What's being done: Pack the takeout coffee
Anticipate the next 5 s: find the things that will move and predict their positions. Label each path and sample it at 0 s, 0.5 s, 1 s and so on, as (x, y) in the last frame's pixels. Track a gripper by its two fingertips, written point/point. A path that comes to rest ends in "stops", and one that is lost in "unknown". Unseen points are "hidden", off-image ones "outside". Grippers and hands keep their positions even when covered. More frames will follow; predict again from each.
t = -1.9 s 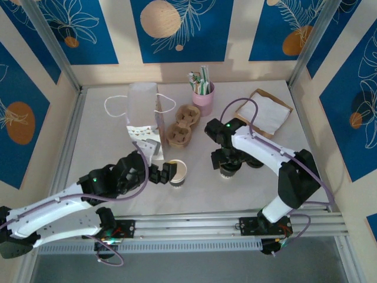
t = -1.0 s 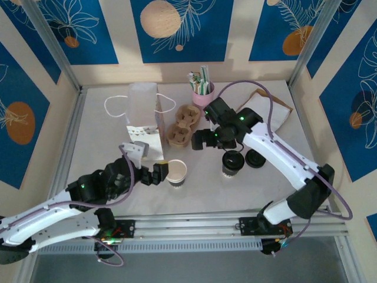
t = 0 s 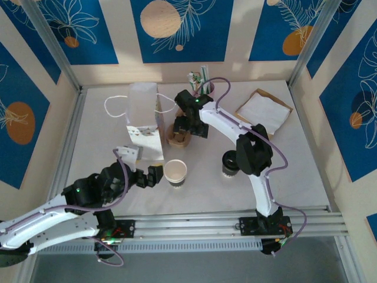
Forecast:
brown pulp cup carrier: (183, 125) (184, 127) (186, 129) (195, 133) (199, 134) stops
brown pulp cup carrier: (183, 127) (184, 129) (186, 131) (195, 135) (200, 136) stops
robot's left gripper: (140, 158)/(161, 165) (142, 159)/(163, 165) (146, 158)/(167, 165) stops
robot's right gripper: (180, 132)/(199, 136) (185, 137)/(203, 139) (192, 143)/(211, 143) (206, 146)/(225, 146) (205, 144)/(226, 143) (201, 136)/(220, 136) (194, 132)/(206, 131) stops

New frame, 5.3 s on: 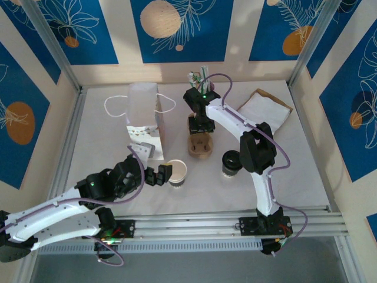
brown pulp cup carrier: (200, 133) (200, 134) (200, 134) (201, 131) (201, 124) (200, 110) (195, 106) (183, 98) (168, 96) (164, 95) (161, 94)
robot's left gripper: (148, 156)/(169, 164) (148, 156)/(169, 164) (148, 156)/(169, 164) (148, 156)/(169, 164) (141, 146)/(163, 154) (118, 118)/(144, 118) (116, 110)/(131, 107) (128, 111)/(132, 110) (128, 116)/(133, 114) (120, 112)/(130, 110) (129, 112)/(131, 111)
robot's right gripper: (195, 133)/(206, 132) (196, 134)/(205, 133) (197, 133)/(205, 132) (197, 132)/(205, 131) (197, 123)/(206, 122) (195, 110)/(204, 110) (189, 104)/(198, 104) (179, 100)/(186, 101) (163, 95)/(170, 97) (161, 95)/(169, 97) (160, 94)/(167, 97)

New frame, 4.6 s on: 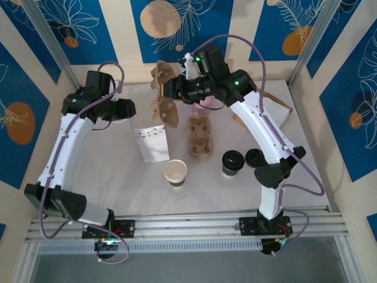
brown pulp cup carrier: (164, 94) (160, 94) (152, 97) (149, 98) (146, 101) (146, 104) (151, 113) (154, 116) (155, 120) (157, 124) (156, 127)
white paper bag with handles: (148, 122) (150, 122) (148, 128) (148, 130) (148, 131) (148, 133) (149, 133) (151, 134) (152, 135) stops
robot's left gripper: (122, 113)/(132, 110) (130, 111)/(131, 111) (131, 116)/(131, 116) (131, 119)/(131, 119) (131, 120)/(131, 120) (130, 119)/(130, 119) (130, 121)/(130, 121) (130, 121)/(130, 121) (131, 121)/(131, 121) (131, 126)/(132, 126) (118, 122)/(129, 119)
robot's right gripper: (161, 95)/(169, 97) (158, 94)/(165, 97) (150, 97)/(156, 100) (146, 98)/(152, 100) (143, 101)/(150, 102) (142, 105)/(149, 106) (147, 113)/(154, 114) (150, 116)/(158, 117) (152, 124)/(160, 125) (153, 127)/(161, 127) (151, 130)/(159, 129)

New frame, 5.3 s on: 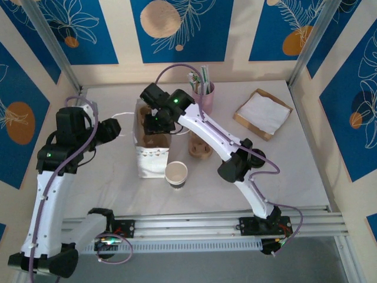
brown pulp cup carrier: (154, 130) (152, 133) (152, 135) (153, 136) (154, 138) (155, 139) (156, 140) (156, 141) (157, 142) (157, 143) (159, 146)
white paper bag with handles: (153, 138) (151, 141) (152, 143) (154, 144) (156, 145) (158, 145) (158, 145) (159, 145) stops
paper cup without lid: (176, 175) (178, 176) (181, 177) (184, 178) (187, 178) stops
robot's left gripper: (106, 128)/(117, 124) (117, 148)/(121, 145) (125, 156)/(128, 154) (138, 170)/(141, 168) (147, 176)/(149, 175) (146, 178)/(148, 177) (147, 179)/(150, 177) (148, 178)/(151, 177) (149, 178)/(152, 177) (148, 178)/(151, 176) (145, 177)/(148, 176)
robot's right gripper: (149, 132)/(157, 132) (145, 134)/(153, 132) (147, 136)/(156, 134) (146, 139)/(154, 136) (149, 140)/(158, 137) (151, 137)/(160, 133) (147, 136)/(156, 133) (152, 137)/(161, 133) (155, 140)/(162, 136) (156, 144)/(164, 140) (159, 149)/(166, 145)

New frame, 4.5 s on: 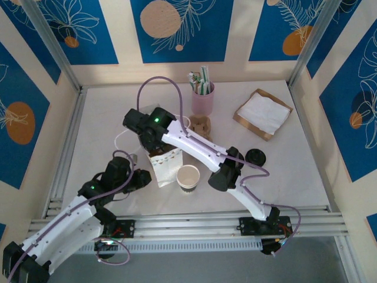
brown pulp cup carrier: (157, 143) (159, 145) (160, 147) (159, 148) (159, 149) (158, 150) (159, 150) (161, 150) stops
robot's left gripper: (149, 178)/(151, 176) (145, 178)/(149, 176) (125, 169)/(132, 167) (117, 166)/(126, 163) (117, 165)/(127, 162) (117, 165)/(128, 162) (118, 164)/(129, 161) (118, 163)/(129, 160) (118, 162)/(130, 159) (116, 159)/(131, 156) (108, 152)/(126, 149)
robot's right gripper: (155, 144)/(163, 140) (159, 148)/(167, 145) (159, 151)/(166, 148) (159, 154)/(166, 151) (159, 157)/(167, 153) (159, 157)/(167, 153) (159, 157)/(170, 152) (157, 156)/(172, 150) (154, 152)/(172, 145) (151, 144)/(170, 137) (143, 134)/(164, 127)

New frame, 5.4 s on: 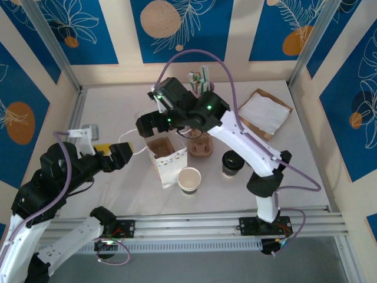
robot's left gripper: (112, 145)/(132, 143) (126, 134)/(145, 134) (144, 130)/(162, 130) (171, 127)/(191, 132) (183, 129)/(205, 136) (188, 141)/(209, 150) (174, 138)/(196, 150) (151, 144)/(173, 153) stops
robot's right gripper: (142, 128)/(166, 119) (168, 129)/(190, 119) (208, 131)/(229, 126) (217, 139)/(239, 137) (244, 137)/(266, 143) (236, 151)/(257, 155) (228, 156)/(249, 156) (226, 156)/(248, 154) (224, 155)/(244, 153) (223, 157)/(244, 154) (224, 161)/(243, 157)

